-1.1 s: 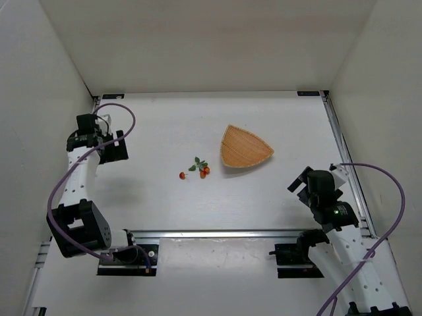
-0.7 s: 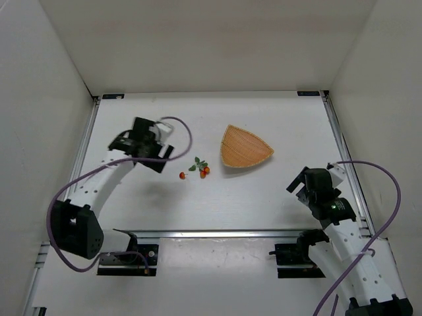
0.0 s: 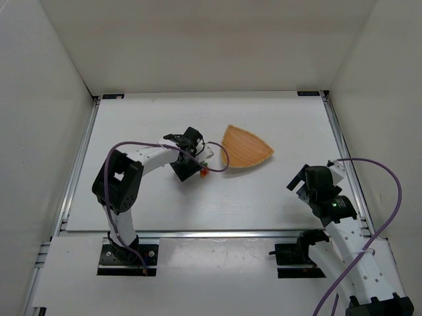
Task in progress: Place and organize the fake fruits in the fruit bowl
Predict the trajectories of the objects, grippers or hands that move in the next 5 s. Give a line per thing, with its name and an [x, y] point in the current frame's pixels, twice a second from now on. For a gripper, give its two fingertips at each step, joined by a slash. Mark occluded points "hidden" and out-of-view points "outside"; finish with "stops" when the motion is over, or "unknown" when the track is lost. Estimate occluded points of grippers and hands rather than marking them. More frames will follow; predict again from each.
small red-orange fake fruit: hidden [181, 176] hidden hidden hidden hidden [245, 145] [245, 145] hidden [245, 145] [246, 145]
fake fruit cluster with green leaves: [200, 168] [200, 168] [200, 168] [200, 168] [200, 168] [200, 168] [199, 166] [200, 154] [217, 141] [237, 150] [238, 149]
robot's left gripper: [176, 169]/[183, 180] [180, 173]/[182, 177] [191, 159]/[195, 164] [234, 134]/[243, 150] [187, 107]/[204, 121] [114, 137]/[137, 141] [110, 143]/[132, 145] [111, 147]/[133, 148] [111, 148]/[133, 149] stops
robot's right gripper: [293, 184]/[313, 198] [294, 183]/[314, 197] [294, 183]/[314, 197] [293, 179]/[314, 193] [245, 173]/[267, 171] [189, 169]/[206, 159] [195, 167]/[204, 162] [196, 164]/[196, 164] [228, 134]/[228, 134] [229, 139]/[250, 141] [293, 160]/[315, 172]

